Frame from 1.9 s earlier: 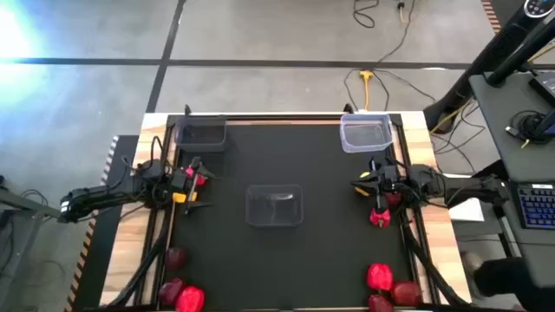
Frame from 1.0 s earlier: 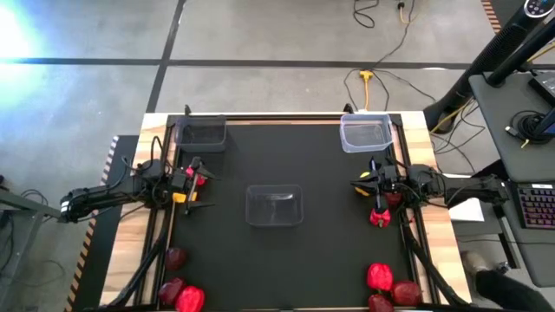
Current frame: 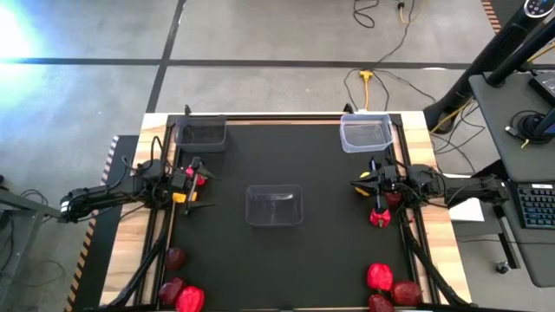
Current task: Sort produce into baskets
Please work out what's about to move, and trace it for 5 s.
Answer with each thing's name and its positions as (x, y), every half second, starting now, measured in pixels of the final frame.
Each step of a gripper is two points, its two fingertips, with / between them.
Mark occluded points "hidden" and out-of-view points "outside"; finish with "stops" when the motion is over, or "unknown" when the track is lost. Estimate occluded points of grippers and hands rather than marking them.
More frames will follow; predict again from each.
yellow bell pepper: (365, 185) (365, 185) (365, 185) (365, 185) (365, 185) (365, 185) (365, 185) (368, 184) (369, 183) (365, 182) (366, 149)
right gripper: (350, 181)/(350, 184) (350, 181)/(350, 184) (350, 181)/(350, 184) (356, 168)/(356, 171) (356, 170)/(356, 172) (350, 174)/(350, 177) (327, 171)/(327, 175) (356, 174)/(352, 189) (369, 175)/(363, 194) (367, 175)/(359, 193) (369, 143)/(359, 159)

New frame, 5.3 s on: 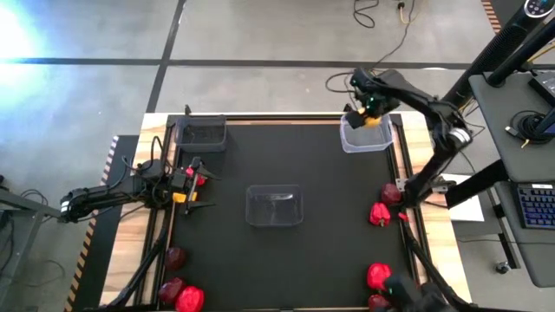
yellow bell pepper: (369, 117) (362, 127) (357, 127) (356, 127) hidden (355, 127) stops
left gripper: (221, 179)/(215, 204) (221, 179)/(215, 204) (221, 179)/(215, 204) (221, 179)/(215, 204) (221, 179)/(215, 204) (215, 175)/(209, 199) (209, 156)/(205, 180) (213, 143)/(212, 165) (204, 160)/(207, 180) (187, 180)/(197, 199) (178, 188)/(196, 205)
right gripper: (373, 113)/(361, 126) (367, 122)/(353, 132) (363, 122)/(348, 131) (364, 123)/(344, 132) (336, 145)/(324, 164) (306, 169)/(303, 192) (300, 178)/(296, 202) stops

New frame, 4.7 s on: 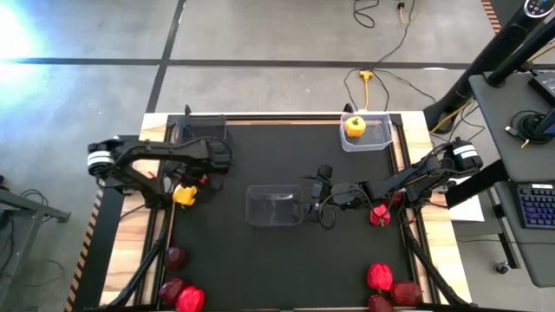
yellow bell pepper: (185, 194) (184, 197) (194, 196) (200, 199) (201, 200) (202, 201) (211, 192) (238, 160) (243, 155) (235, 165) (222, 177)
left gripper: (181, 185)/(194, 204) (176, 190)/(197, 206) (183, 188)/(203, 205) (189, 191)/(208, 209) (194, 193)/(207, 211) (199, 194)/(207, 211) (209, 187)/(216, 203) (233, 159)/(241, 177) (237, 153)/(247, 171) (228, 159)/(241, 177) (216, 168)/(230, 185)
right gripper: (298, 177)/(291, 200) (299, 177)/(292, 200) (301, 177)/(293, 201) (302, 178)/(294, 201) (304, 179)/(296, 202) (304, 179)/(297, 203) (307, 178)/(299, 200) (319, 170)/(306, 192) (321, 169)/(307, 191) stops

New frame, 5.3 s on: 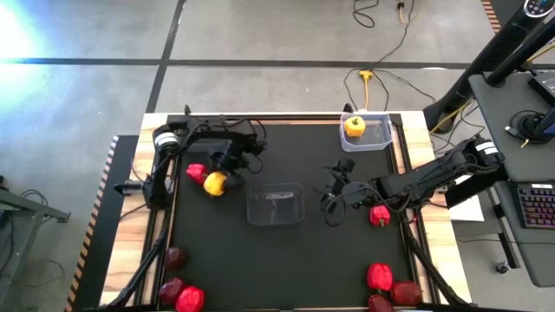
yellow bell pepper: (216, 183) (218, 183) (219, 183) (220, 180) (239, 171) (275, 158) (290, 153) (290, 153) (295, 152) (304, 151) (309, 153)
left gripper: (209, 172)/(225, 190) (207, 172)/(222, 185) (207, 175)/(219, 188) (213, 175)/(222, 190) (237, 164)/(243, 181) (268, 153)/(270, 171) (271, 152)/(270, 160) (249, 153)/(248, 156) (238, 152)/(236, 155) stops
right gripper: (319, 165)/(311, 187) (315, 164)/(306, 185) (313, 164)/(304, 185) (314, 163)/(305, 184) (316, 163)/(307, 185) (315, 170)/(306, 192) (305, 161)/(301, 183) (293, 149)/(292, 171) (291, 145)/(290, 167) (295, 144)/(292, 165) (304, 144)/(300, 164)

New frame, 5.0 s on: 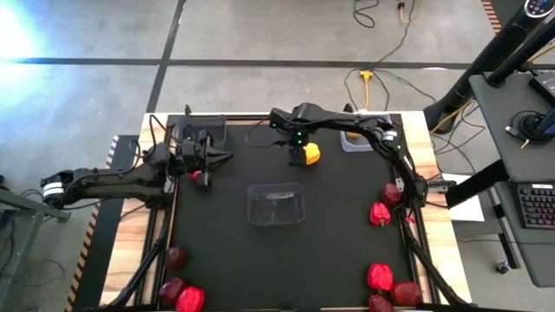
yellow bell pepper: (309, 153) (310, 154) (311, 155) hidden hidden (372, 127) hidden hidden hidden (373, 128) (373, 128)
left gripper: (234, 154)/(233, 157) (236, 153)/(235, 156) (237, 152)/(236, 155) (236, 151)/(235, 154) (235, 151)/(234, 153) (236, 155)/(235, 157) (235, 160)/(234, 163) (236, 161)/(235, 163) (238, 162)/(237, 164) (240, 164)/(239, 166) (240, 168)/(239, 170)
right gripper: (304, 144)/(300, 164) (307, 147)/(310, 166) (315, 146)/(324, 164) (343, 131)/(356, 142) (361, 123)/(377, 128) (365, 125)/(381, 128) (365, 127)/(383, 130) (363, 137)/(381, 143) (361, 163)/(373, 174) (359, 190)/(364, 206) (370, 204)/(386, 212)

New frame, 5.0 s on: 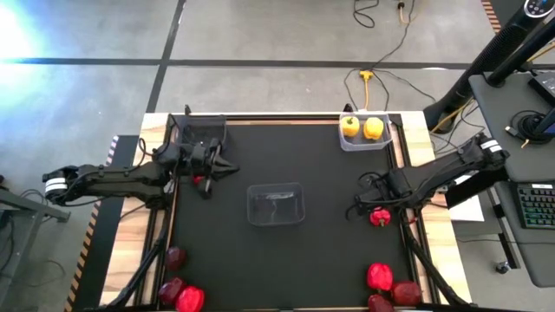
red bell pepper: (380, 215) (377, 218) hidden (362, 209) (335, 206) (295, 205) (285, 199) (277, 198) (270, 200) (270, 207) (271, 205)
left gripper: (240, 168)/(239, 170) (242, 174)/(241, 176) (241, 174)/(241, 175) (241, 173)/(240, 175) (240, 173)/(240, 175) (237, 178)/(237, 181) (235, 194)/(234, 196) (235, 199)/(234, 201) (236, 200)/(235, 202) (239, 195)/(238, 197) (245, 172)/(244, 175)
right gripper: (370, 204)/(386, 212) (368, 213)/(388, 218) (365, 210)/(382, 219) (360, 205)/(372, 218) (331, 199)/(336, 216) (291, 198)/(299, 214) (280, 193)/(289, 207) (276, 187)/(290, 198) (273, 181)/(291, 192) (275, 183)/(286, 199) (290, 194)/(285, 217)

